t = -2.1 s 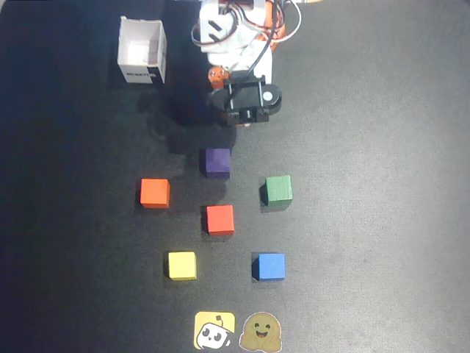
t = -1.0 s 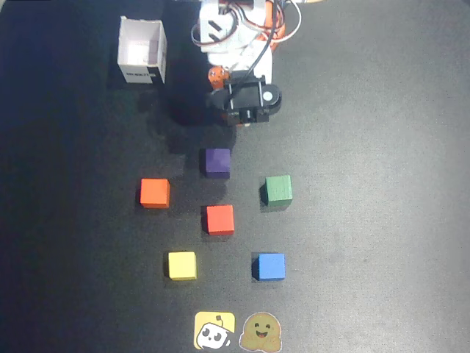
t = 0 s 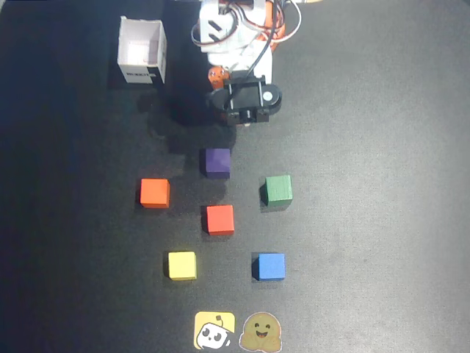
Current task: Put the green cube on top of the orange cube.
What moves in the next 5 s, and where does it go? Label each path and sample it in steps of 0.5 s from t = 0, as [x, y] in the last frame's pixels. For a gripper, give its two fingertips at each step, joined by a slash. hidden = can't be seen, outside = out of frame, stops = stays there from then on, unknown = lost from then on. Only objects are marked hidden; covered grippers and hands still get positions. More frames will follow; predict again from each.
gripper: [243, 123]/[242, 123] [243, 123]/[242, 123] [243, 123]/[242, 123] [243, 123]/[242, 123] [243, 123]/[242, 123] [256, 131]/[251, 131] [276, 167]/[260, 166] [293, 182]/[273, 182] [294, 190]/[273, 190] [292, 190]/[275, 189] [286, 181]/[271, 180]

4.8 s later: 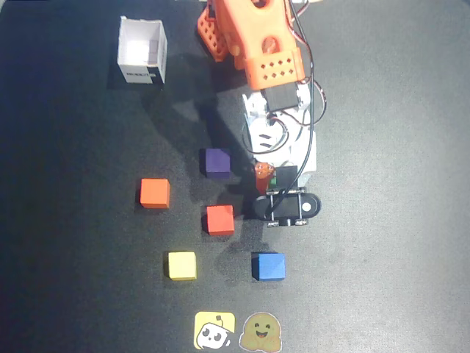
green cube: [280, 190] hidden hidden hidden [156, 130] [155, 140] [153, 157] [152, 172] [152, 182] [151, 186] [152, 187]
gripper: [292, 190]/[276, 190] [272, 169]/[256, 167] [238, 152]/[222, 147] [186, 135]/[172, 127] [178, 127]/[166, 116] [165, 148]/[150, 140] [165, 167]/[150, 161] [164, 177]/[150, 170] [165, 188]/[150, 181] [166, 191]/[152, 184] [166, 193]/[150, 184]

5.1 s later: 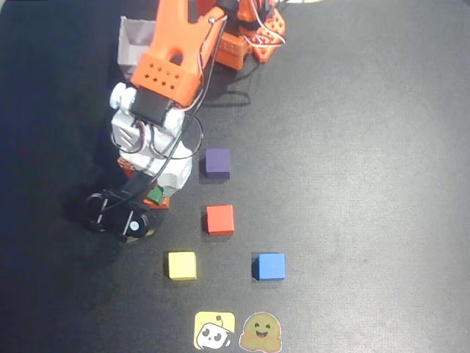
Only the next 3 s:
gripper: [166, 194]/[148, 183] [167, 196]/[145, 184] [162, 194]/[140, 181] [187, 157]/[186, 157] [228, 131]/[227, 131] [238, 140]/[237, 140] [237, 123]/[237, 123]

